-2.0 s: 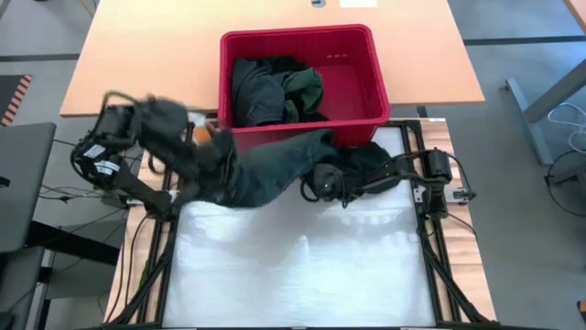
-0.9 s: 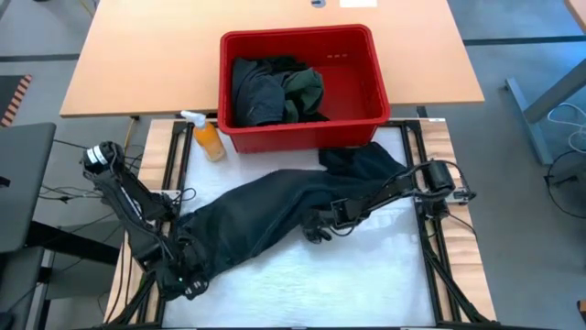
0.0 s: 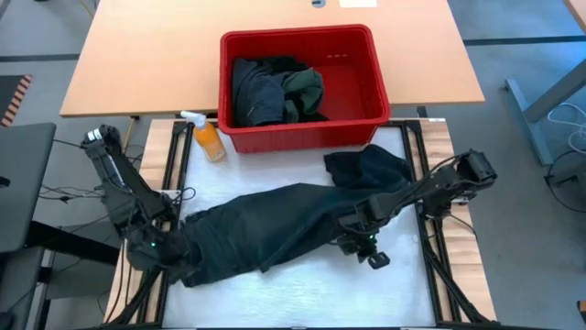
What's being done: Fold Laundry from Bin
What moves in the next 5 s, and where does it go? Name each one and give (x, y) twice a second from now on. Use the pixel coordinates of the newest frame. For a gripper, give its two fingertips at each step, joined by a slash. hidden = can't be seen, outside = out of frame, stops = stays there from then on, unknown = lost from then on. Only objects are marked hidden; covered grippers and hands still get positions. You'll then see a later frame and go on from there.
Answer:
dark blue jeans: (287, 219) (287, 227) (284, 236) (280, 244) (280, 244) (279, 243) (276, 242) (273, 244) (273, 248) stops
left gripper: (187, 258)/(190, 254) (196, 261)/(200, 258) (194, 268)/(199, 265) (190, 276)/(195, 274) stops
right gripper: (337, 236)/(341, 231) (348, 243)/(351, 237) (357, 219)/(366, 216) (364, 187)/(381, 189) (363, 170)/(374, 176) (365, 162)/(371, 166) (352, 162)/(356, 165) (316, 183)/(320, 186) (331, 208)/(345, 213) (336, 200)/(350, 205) (337, 185)/(346, 189)

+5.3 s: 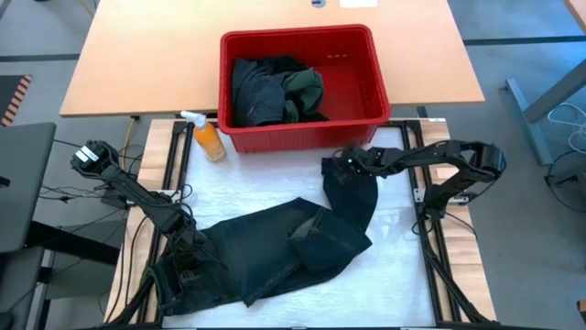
dark blue jeans: (273, 249) (275, 241) (277, 232) (282, 225) (286, 224) (287, 224) (287, 224) (287, 224) (290, 221) stops
right gripper: (337, 176)/(343, 179) (363, 168)/(369, 171) (390, 160)/(395, 164) (403, 152)/(412, 158) (390, 151)/(404, 161) (352, 171)/(366, 184) (324, 187)/(335, 199) (312, 193)/(318, 199) (338, 180)/(342, 184) (390, 166)/(394, 169) (386, 160)/(391, 173)

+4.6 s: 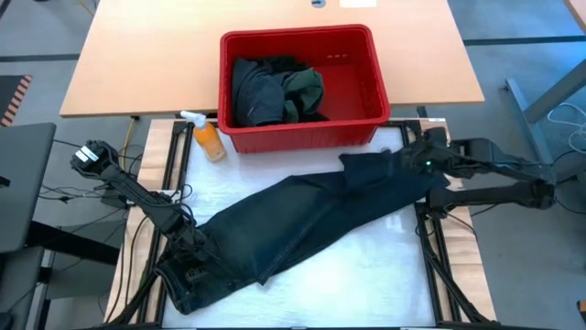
dark blue jeans: (293, 220) (293, 220) (294, 220) (295, 219) (296, 223) (296, 227) (294, 231) (292, 234) (291, 236) stops
left gripper: (193, 273)/(199, 271) (193, 273)/(199, 271) (191, 275)/(197, 273) (189, 276)/(195, 274) (188, 277)/(193, 276) (187, 278)/(192, 276) (184, 280)/(189, 278) (180, 283)/(185, 281) stops
right gripper: (399, 164)/(403, 168) (383, 159)/(388, 174) (382, 157)/(387, 168) (381, 155)/(386, 161) (408, 161)/(412, 166) (426, 168)/(430, 172) (418, 163)/(423, 171) (400, 165)/(408, 178) (377, 185)/(385, 200) (354, 206)/(362, 222) (354, 205)/(362, 218)

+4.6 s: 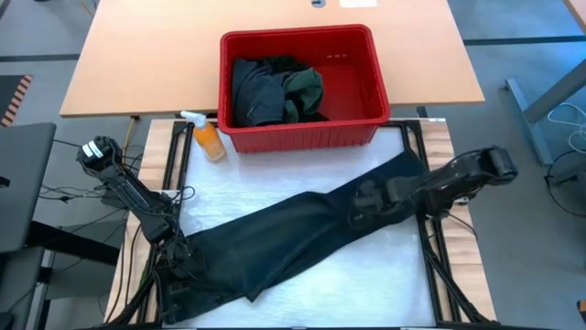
right gripper: (350, 210)/(358, 226) (355, 203)/(363, 215) (360, 196)/(367, 204) (365, 190)/(372, 193) (378, 171)/(385, 175) (379, 168)/(386, 174) (361, 191)/(368, 202) (342, 213)/(350, 229) (337, 221)/(342, 233) (334, 225)/(338, 231) (344, 223)/(348, 228)

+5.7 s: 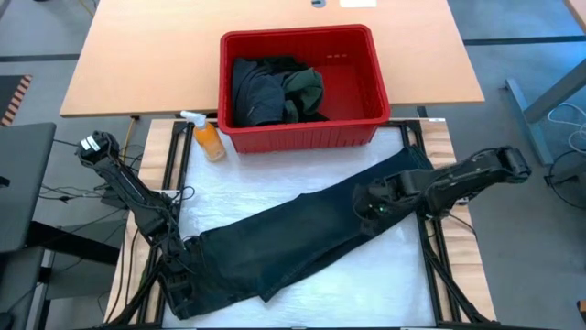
dark blue jeans: (296, 236) (297, 232) (299, 223) stops
left gripper: (179, 283)/(184, 281) (182, 277)/(191, 272) (197, 261)/(216, 249) (207, 256)/(230, 246) (211, 240)/(230, 230) (217, 236)/(230, 228) (224, 236)/(230, 232) (226, 233)/(233, 230) (227, 229)/(236, 224) (223, 233)/(233, 228) (217, 250)/(224, 246)
right gripper: (363, 218)/(368, 222) (357, 207)/(365, 215) (368, 183)/(377, 191) (391, 157)/(400, 163) (383, 160)/(390, 165) (379, 161)/(385, 165) (379, 160)/(385, 165) (369, 167)/(376, 173) (352, 179)/(362, 186) (336, 190)/(349, 200) (332, 201)/(343, 210)

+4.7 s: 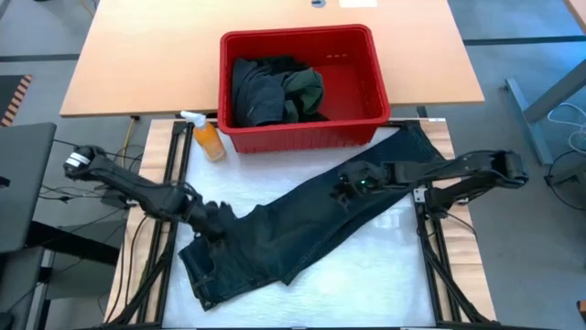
left gripper: (213, 247)/(223, 243) (219, 252)/(225, 249) (221, 254)/(226, 251) (221, 253)/(227, 251) (222, 253)/(227, 250) (222, 253)/(227, 250) (222, 253)/(227, 250) (222, 253)/(227, 250) (222, 253)/(227, 250) (222, 253)/(227, 250) (214, 258)/(220, 255)
right gripper: (331, 193)/(345, 206) (333, 206)/(341, 213) (346, 201)/(352, 206) (359, 199)/(365, 205) (363, 207)/(370, 219) (361, 215)/(365, 224) (361, 213)/(364, 218) (364, 210)/(367, 216) (366, 213)/(369, 218) (368, 215)/(372, 221) (352, 218)/(359, 225)

